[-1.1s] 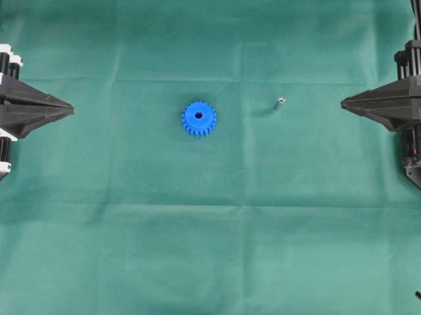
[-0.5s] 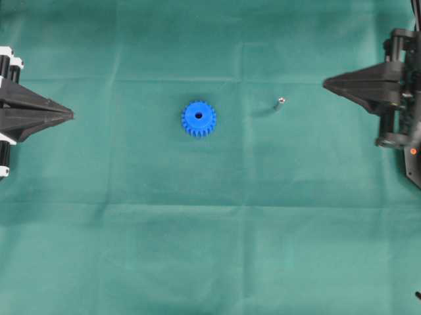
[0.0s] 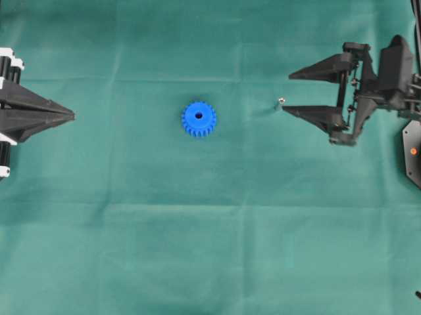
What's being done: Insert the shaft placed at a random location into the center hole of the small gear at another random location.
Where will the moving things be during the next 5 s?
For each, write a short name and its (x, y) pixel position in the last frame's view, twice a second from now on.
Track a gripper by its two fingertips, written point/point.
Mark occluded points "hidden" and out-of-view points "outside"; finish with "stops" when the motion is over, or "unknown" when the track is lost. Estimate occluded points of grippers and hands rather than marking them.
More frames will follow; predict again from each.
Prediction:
small metal shaft: (280, 104) (280, 104) (280, 104) (279, 99) (278, 94) (265, 94) (231, 98) (197, 102) (198, 105) stops
robot's right gripper: (279, 107)/(285, 71) (270, 109)/(278, 78) (273, 107)/(280, 83) (275, 98)/(277, 93) (274, 87)/(276, 81) (268, 86)/(269, 81) (214, 95)/(215, 89) (189, 97)/(190, 91) (190, 101)/(191, 96) (188, 103)/(190, 97) (188, 98)/(189, 92)

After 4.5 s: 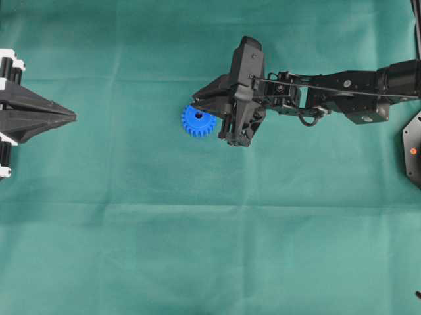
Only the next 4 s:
small metal shaft: (197, 107) (197, 108) (197, 108) (197, 108) (197, 107) (198, 111) (199, 115) stops
robot's right gripper: (188, 103)/(190, 97) (188, 98)/(189, 92) (188, 103)/(190, 97) (188, 105)/(189, 99) (188, 102)/(189, 96) (189, 107)/(190, 101) (191, 116)/(192, 110) (189, 126)/(193, 102) (188, 125)/(194, 90)

